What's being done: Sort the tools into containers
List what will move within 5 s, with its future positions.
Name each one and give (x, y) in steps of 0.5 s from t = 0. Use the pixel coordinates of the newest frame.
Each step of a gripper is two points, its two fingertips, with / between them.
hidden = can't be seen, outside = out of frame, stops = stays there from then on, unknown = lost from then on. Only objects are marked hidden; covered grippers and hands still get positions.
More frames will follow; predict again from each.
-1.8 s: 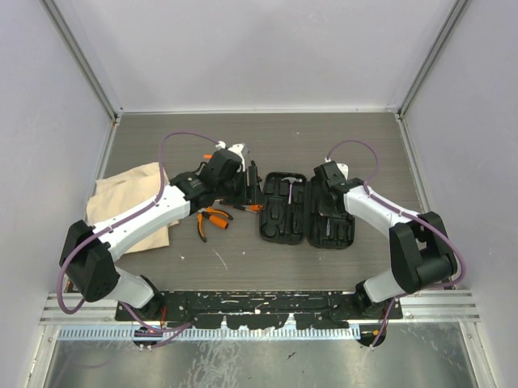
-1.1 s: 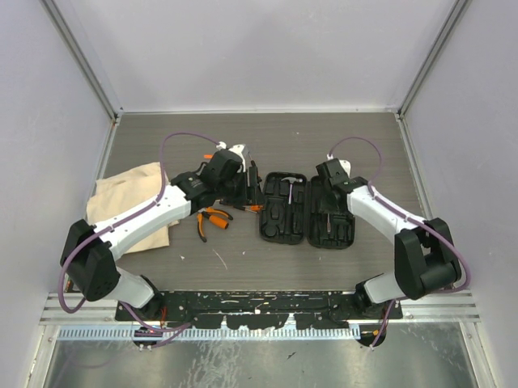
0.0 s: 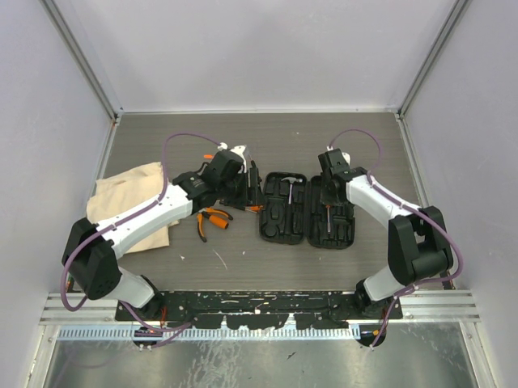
robot's left gripper: (247, 202)/(264, 201) (247, 202)/(264, 201) (260, 202)/(278, 204) (296, 225)/(308, 230) (319, 226)/(328, 229) (325, 225)/(331, 226) (327, 224)/(328, 225) stops
robot's right gripper: (327, 203)/(331, 203) (327, 201)/(330, 201) (328, 195)/(333, 196) (326, 194)/(330, 195) (328, 194)/(331, 195) stops

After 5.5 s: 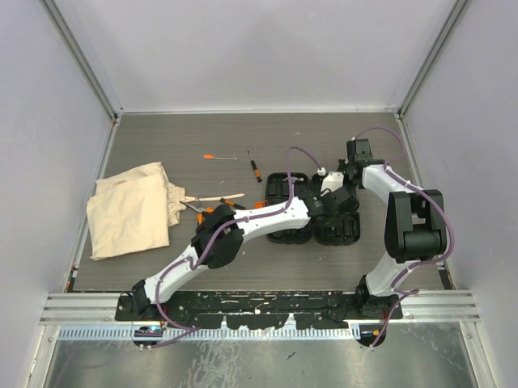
black tool case: (312, 209) (312, 209) (312, 209) (302, 208) (296, 208) (295, 207) (296, 205) (307, 201) stops
small orange and black screwdriver: (237, 206) (237, 206) (237, 206) (232, 204) (222, 203) stops
small claw hammer: (293, 202) (293, 202) (293, 202) (286, 198) (282, 195) (280, 194) (281, 194) (291, 191) stops
long black and orange bit driver: hidden hidden hidden hidden (315, 210) (314, 208) (316, 206) (328, 201) stops
robot's left gripper: (328, 225)/(329, 225) (327, 227)/(328, 227) (327, 227)/(328, 227) (314, 221)/(318, 222) (294, 214)/(300, 217) (249, 195)/(255, 196) (233, 196)/(239, 197) (225, 191)/(235, 192) (223, 190)/(234, 191) stops
robot's right gripper: (330, 193)/(332, 193) (330, 195)/(332, 196) (330, 194)/(332, 195) (328, 195)/(329, 195) (331, 188)/(336, 190) (336, 213)/(343, 216) (339, 213)/(341, 214) (352, 204)/(358, 207) (325, 194)/(337, 198) (304, 206)/(318, 209) (299, 203)/(311, 206)

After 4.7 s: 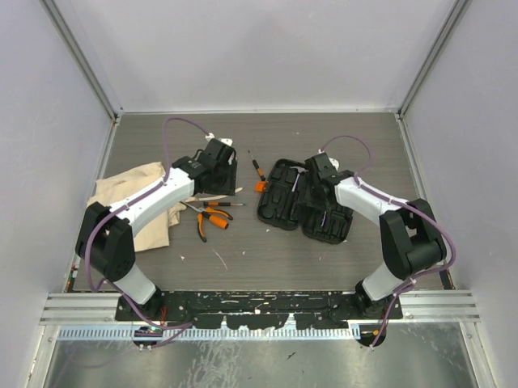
black tool case: (307, 201) (308, 203) (313, 212) stops
small orange and black screwdriver: (257, 167) (257, 167) (257, 167) (257, 167) (257, 167) (257, 167) (256, 167) (255, 167) hidden hidden (344, 217)
small claw hammer: (291, 191) (292, 193) (296, 204) stops
long black and orange bit driver: (328, 201) (329, 203) (333, 210) (334, 210) (335, 210) (335, 210) hidden hidden (335, 210) stops
robot's left gripper: (220, 191)/(232, 191) (219, 190)/(232, 191) (215, 188)/(227, 188) (207, 171)/(222, 171) (199, 174)/(214, 175) (196, 173)/(211, 173) stops
robot's right gripper: (301, 204)/(315, 208) (301, 203)/(310, 205) (309, 216)/(317, 217) (299, 175)/(312, 176) (257, 165)/(267, 163) (254, 166)/(263, 163) (255, 174)/(260, 172) (256, 174)/(258, 173) (258, 166)/(261, 166) (303, 185)/(306, 185) (338, 215)/(341, 216)

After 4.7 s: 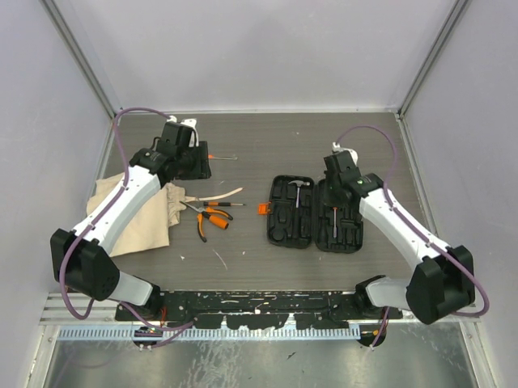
black tool case: (314, 213) (314, 213) (314, 213) (314, 213) (314, 213) (307, 212) (299, 211) (292, 209) stops
small orange and black screwdriver: hidden (344, 217) (344, 221) (345, 225) (345, 229) (336, 227) (328, 226) (319, 225) (317, 225) hidden (317, 225)
small claw hammer: (297, 206) (297, 206) (297, 206) (297, 206) (297, 206) (289, 204) (282, 202) (275, 200) stops
long black and orange bit driver: (335, 210) (335, 210) (335, 210) (335, 210) (335, 210) (327, 208) (319, 207) (312, 206) (310, 206) hidden hidden
robot's left gripper: (195, 174)/(210, 173) (195, 175)/(210, 174) (197, 176)/(211, 175) (199, 177)/(213, 176) (201, 177)/(215, 176) (203, 179)/(216, 178) (211, 181)/(223, 181) (250, 193)/(260, 196) (294, 226)/(301, 229) (308, 231)/(316, 234) (308, 229)/(316, 233)
robot's right gripper: (326, 200)/(329, 201) (344, 221)/(347, 222) (343, 232)/(349, 233) (348, 215)/(360, 218) (350, 210)/(366, 218) (341, 209)/(354, 218) (321, 211)/(336, 218) (329, 203)/(339, 207) (320, 211)/(324, 212) (318, 213)/(322, 215) (318, 216)/(321, 217)

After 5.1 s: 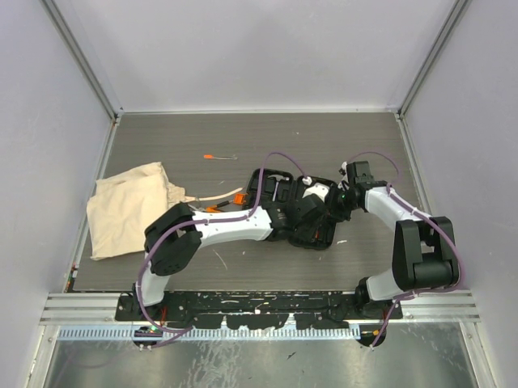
robot's left gripper: (308, 230)/(316, 233) (310, 231)/(317, 234) (315, 231)/(318, 232) (317, 233)/(317, 233) (316, 234)/(317, 234) (314, 237)/(315, 237) (316, 238)/(316, 238) (318, 236)/(319, 236) (306, 235)/(308, 236) (270, 201)/(277, 204) (234, 191)/(241, 196)
robot's right gripper: (318, 218)/(321, 219) (317, 219)/(320, 220) (317, 219)/(320, 220) (318, 219)/(320, 220) (318, 219)/(320, 220) (318, 219)/(320, 220) (320, 220)/(322, 221) (320, 219)/(323, 221) (321, 213)/(324, 215) (321, 201)/(328, 204) (324, 199)/(331, 202)

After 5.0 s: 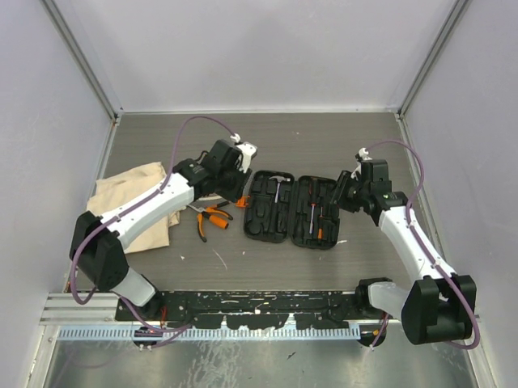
small orange and black screwdriver: (223, 204) (223, 204) (223, 204) (223, 203) (224, 195) (229, 178) (251, 164) (278, 162) (285, 160) (283, 164) (270, 175)
robot's left gripper: (233, 191)/(240, 195) (225, 199)/(233, 204) (224, 197)/(230, 201) (222, 201)/(228, 206) (221, 199)/(224, 201) (229, 175)/(232, 177) (253, 157)/(255, 157) (280, 163)/(282, 164) (275, 162)/(282, 162) (241, 145)/(255, 149) (227, 156)/(243, 164)
robot's right gripper: (324, 199)/(331, 202) (324, 205)/(331, 207) (322, 207)/(329, 210) (321, 208)/(328, 210) (321, 208)/(328, 211) (321, 205)/(329, 208) (294, 187)/(305, 189) (270, 182)/(278, 181) (273, 180)/(275, 180) (284, 178)/(287, 176) (277, 189)/(277, 186)

